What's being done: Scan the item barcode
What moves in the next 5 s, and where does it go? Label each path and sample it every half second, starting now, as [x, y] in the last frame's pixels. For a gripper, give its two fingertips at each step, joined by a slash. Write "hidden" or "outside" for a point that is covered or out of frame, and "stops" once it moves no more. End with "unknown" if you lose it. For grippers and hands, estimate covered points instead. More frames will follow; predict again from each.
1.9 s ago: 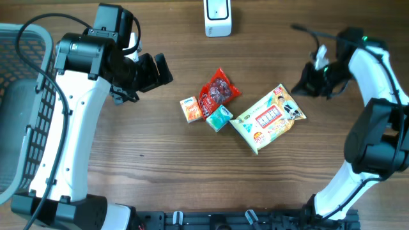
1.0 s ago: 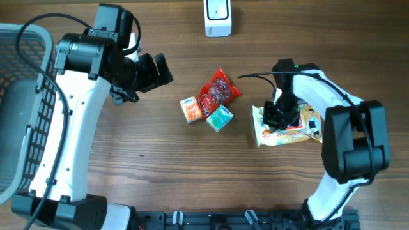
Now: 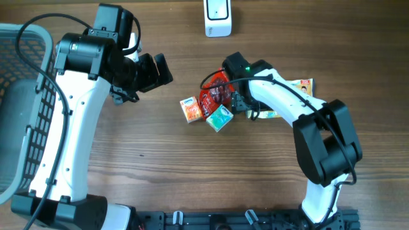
large wet wipes pack: [280, 99] [284, 98] [291, 101] [276, 65] [295, 80] [309, 98] [285, 101] [272, 104] [276, 107] [279, 110] [279, 112]
robot's right gripper: [244, 107]/[271, 105] [251, 102]/[277, 99] [262, 99]/[262, 99] [264, 46]/[265, 46] [326, 89]/[327, 90] [319, 61]/[335, 70] [279, 104]/[279, 105] [278, 83]/[285, 84] [297, 106]/[304, 109] [253, 118]/[259, 119] [294, 71]/[321, 88]

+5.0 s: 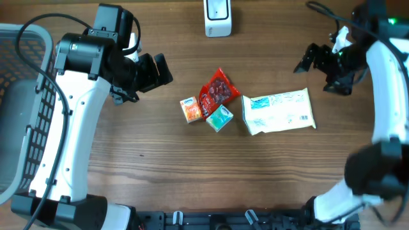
large wet wipes pack: [279, 112] [279, 112] [275, 97] [265, 100] [255, 102] [248, 106] [247, 109] [250, 108] [255, 106] [258, 104] [260, 103]
red snack bag: [217, 93] [217, 93] [217, 93] [217, 93] [216, 92] [215, 91] [215, 92] [211, 93] [205, 94] [199, 96] [200, 95]
small orange tissue pack: [191, 109] [191, 109] [191, 109] [191, 109] [191, 109] [191, 110] [190, 110] [189, 111] [186, 112] [179, 114] [179, 114]
small teal tissue pack: [219, 118] [219, 118] [219, 118] [216, 123] [212, 127] [209, 131] stops
robot's left gripper: [137, 93]/[171, 79] [137, 93]/[171, 79] [137, 93]/[171, 79] [137, 93]/[171, 79] [137, 93]/[171, 79] [138, 93]/[171, 79] [172, 85]/[203, 76] [225, 110]/[245, 108] [247, 121]/[247, 121] [240, 117]/[242, 116] [241, 111]/[255, 105]
robot's right gripper: [294, 71]/[321, 88] [273, 122]/[286, 144] [275, 104]/[282, 116] [286, 90]/[295, 103] [276, 103]/[276, 104] [264, 105]/[267, 110] [255, 110]/[274, 126] [257, 109]/[276, 124] [265, 110]/[283, 126] [256, 100]/[272, 114] [259, 96]/[274, 111]

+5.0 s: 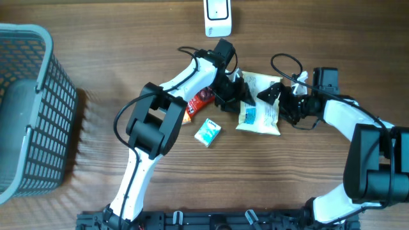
large wet wipes pack: [260, 103] [270, 100] [269, 96] [247, 80] [225, 65] [244, 25] [260, 3] [259, 3] [372, 48] [403, 73] [403, 84]
robot's left gripper: [241, 111]/[255, 105] [256, 109]/[256, 109] [249, 110]/[254, 107] [168, 67]/[195, 51] [126, 70]/[150, 50] stops
robot's right gripper: [259, 96]/[274, 111] [268, 97]/[279, 110] [275, 110]/[275, 111] [247, 91]/[247, 91] [233, 70]/[233, 70] [238, 49]/[240, 49] outside outside [391, 62]/[392, 62] [397, 77]/outside [238, 46]/[259, 51]

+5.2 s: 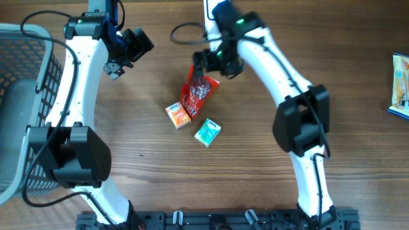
red snack bag: [198, 91] [189, 91] [182, 91] [207, 91] [256, 92] [252, 95] [247, 97] [248, 97] [251, 97] [249, 100] [250, 101]
small orange tissue pack: [178, 115] [173, 117] [169, 119] stops
robot's right gripper: [195, 75]/[221, 73] [207, 104]/[207, 104] [166, 83]/[166, 83] [192, 93]/[192, 93] [243, 98]/[243, 99] [237, 78]/[237, 78] [255, 70]/[255, 70] [250, 79]/[250, 79] [244, 102]/[244, 102] [231, 98]/[231, 98] [250, 91]/[272, 104]

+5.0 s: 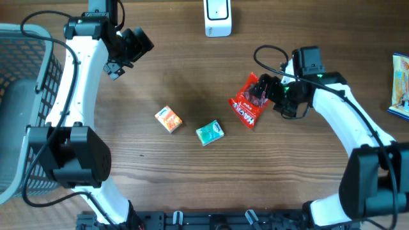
red snack bag: [251, 101] [251, 100] [257, 95] [261, 93] [243, 91] [224, 93] [232, 101] [250, 106] [271, 113] [275, 118] [276, 121]
robot's right gripper: [251, 93]/[274, 107] [241, 102]/[270, 107] [237, 109]/[264, 100] [240, 102]/[263, 97] [237, 84]/[238, 84] [225, 89]/[225, 89] [263, 76]/[268, 78] [250, 105]/[250, 105] [265, 114]/[266, 114] [260, 102]/[260, 102] [290, 114]/[290, 114]

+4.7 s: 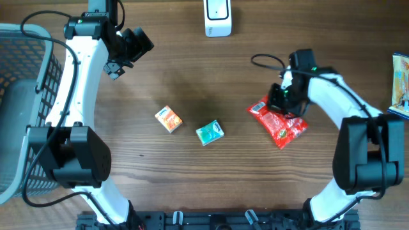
red snack bag: [277, 121] [275, 121] [268, 110] [268, 110] [268, 110] [269, 110] [273, 110] [274, 110] [272, 96] [268, 78] [233, 37]
robot's left gripper: [125, 70]/[150, 50] [125, 70]/[150, 50] [125, 70]/[150, 50] [125, 70]/[150, 50] [131, 67]/[154, 47] [220, 96]/[244, 92] [263, 123]/[269, 122] [262, 122]/[265, 121] [261, 123]/[273, 117] [174, 88]/[195, 72] [152, 85]/[171, 66]
robot's right gripper: [268, 108]/[268, 108] [286, 141]/[286, 141] [267, 106]/[288, 119] [273, 104]/[289, 118] [274, 102]/[288, 119] [274, 102]/[288, 119] [274, 102]/[288, 119] [273, 103]/[281, 114] [269, 105]/[272, 108] [265, 76]/[267, 77] [234, 44]/[236, 41]

